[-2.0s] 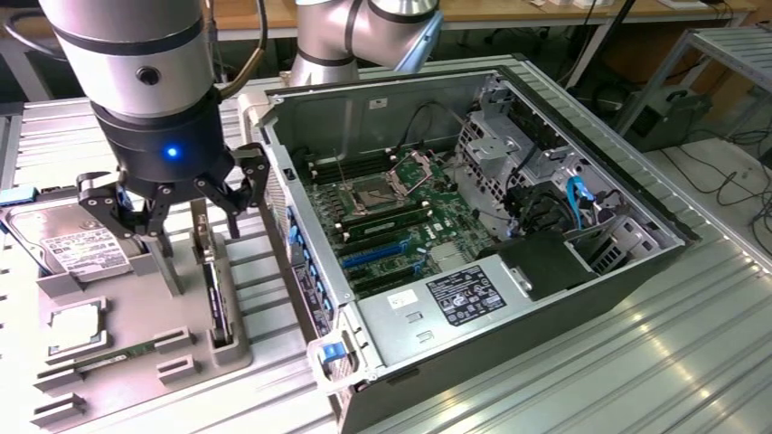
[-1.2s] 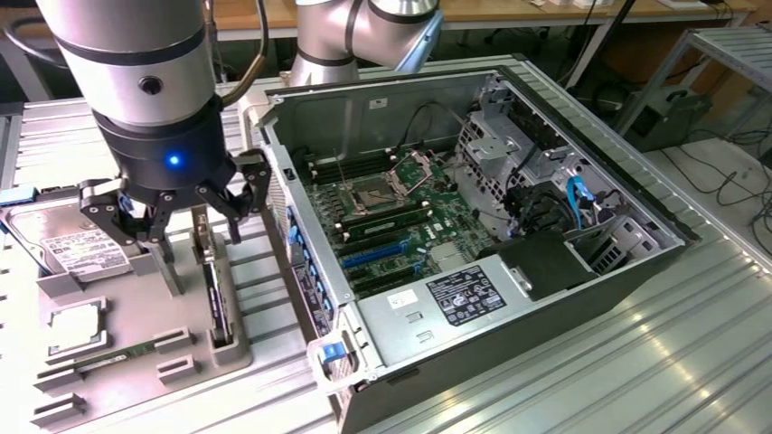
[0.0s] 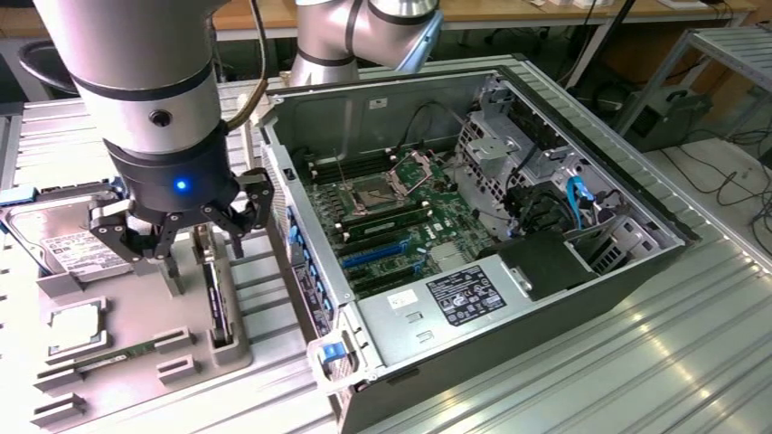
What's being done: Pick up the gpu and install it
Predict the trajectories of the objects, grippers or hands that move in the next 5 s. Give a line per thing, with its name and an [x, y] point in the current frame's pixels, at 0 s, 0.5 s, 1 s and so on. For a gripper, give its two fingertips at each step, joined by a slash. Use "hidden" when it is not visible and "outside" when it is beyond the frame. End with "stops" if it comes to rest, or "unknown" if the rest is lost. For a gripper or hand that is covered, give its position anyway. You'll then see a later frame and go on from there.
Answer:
gripper: [236, 252]/[178, 269] [240, 269]/[186, 286] [242, 282]/[191, 299] [243, 284]/[191, 300] [243, 285]/[192, 301] [243, 286]/[193, 303] [242, 284]/[192, 301] [242, 285]/[192, 302] [236, 289]/[199, 301] [235, 289]/[200, 301] [227, 292]/[209, 298]

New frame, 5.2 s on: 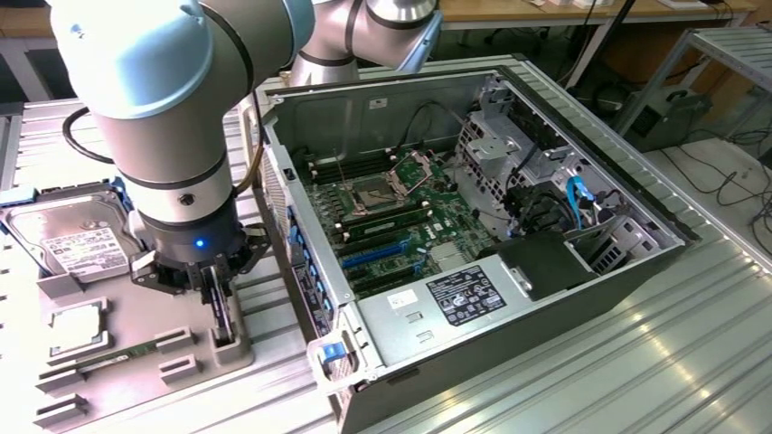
graphics card: [216, 287] [215, 284] [214, 282] [213, 280] [213, 277] [210, 271] [207, 263] [205, 253] [203, 245] [201, 240] [200, 239]
gripper: [226, 293]/[210, 298] [226, 293]/[210, 298] [226, 293]/[210, 298] [225, 291]/[210, 296] [223, 284]/[207, 289] [221, 276]/[204, 281] [218, 268]/[201, 273] [215, 259]/[198, 264] [212, 248]/[194, 253] [210, 241]/[191, 246] [210, 241]/[191, 246]

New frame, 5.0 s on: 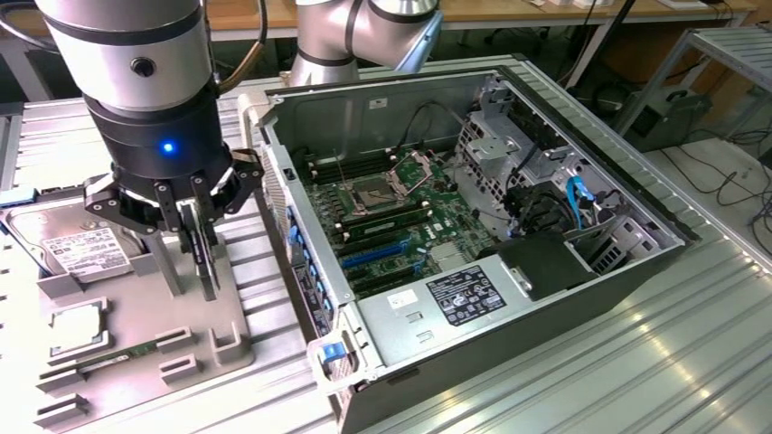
graphics card: [200, 239] [200, 239] [199, 238] [198, 233] [195, 226] [192, 216] [189, 205] [185, 195] [182, 184] [178, 173] [174, 163]
gripper: [210, 241]/[191, 246] [210, 241]/[191, 246] [210, 241]/[191, 246] [209, 237]/[189, 242] [206, 229]/[187, 234] [203, 218]/[183, 223] [201, 210]/[180, 215] [198, 202]/[177, 207] [194, 188]/[172, 193] [191, 178]/[168, 183] [187, 165]/[163, 170]

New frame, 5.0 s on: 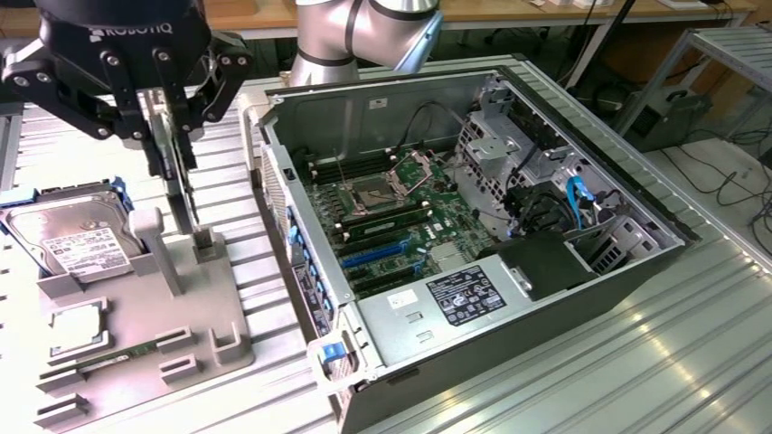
graphics card: [174, 163] [173, 159] [172, 155] [171, 152] [175, 149] [188, 147] [201, 145] [211, 143] [220, 142] [228, 141] [235, 140]
gripper: [187, 165]/[163, 170] [184, 153]/[159, 157] [183, 151]/[158, 156] [183, 151]/[158, 156] [187, 151]/[162, 155] [202, 148]/[178, 153] [212, 146]/[189, 151] [221, 145]/[197, 149] [230, 144]/[207, 148] [237, 142]/[215, 146] [243, 141]/[221, 145]

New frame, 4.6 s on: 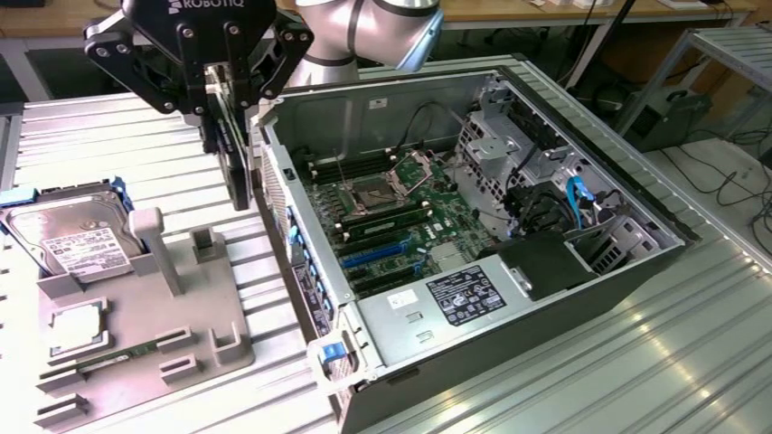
graphics card: [229, 141] [236, 140] [243, 139] [250, 138] [257, 136] [265, 135] [272, 134] [278, 133] [286, 132] [294, 131] [301, 131]
gripper: [238, 142]/[216, 146] [244, 141]/[222, 145] [250, 140]/[228, 144] [257, 139]/[236, 143] [264, 138]/[242, 142] [271, 137]/[249, 141] [276, 136]/[255, 140] [283, 135]/[262, 139] [289, 134]/[268, 138] [296, 133]/[276, 137] [303, 132]/[283, 136]

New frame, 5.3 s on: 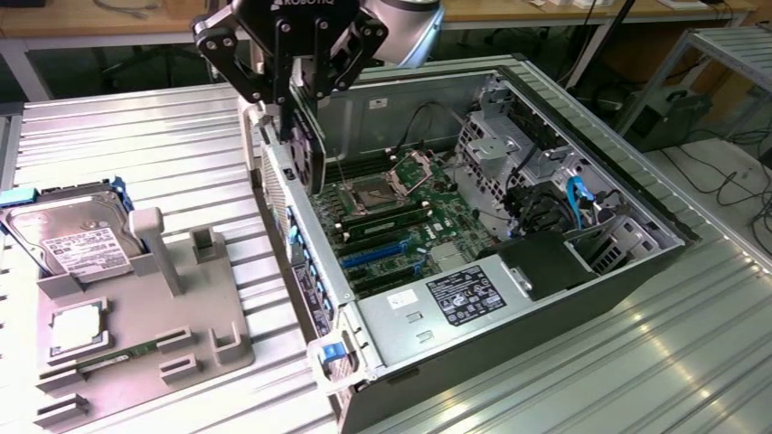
graphics card: [305, 130] [310, 129] [317, 129] [326, 127] [335, 126] [344, 125] [353, 124] [358, 124] [361, 124] stops
gripper: [306, 131]/[286, 135] [313, 130]/[293, 134] [319, 130]/[300, 133] [325, 129]/[306, 132] [336, 127]/[318, 130] [343, 126]/[325, 129] [352, 125]/[334, 128] [357, 125]/[340, 128] [360, 125]/[342, 129] stops

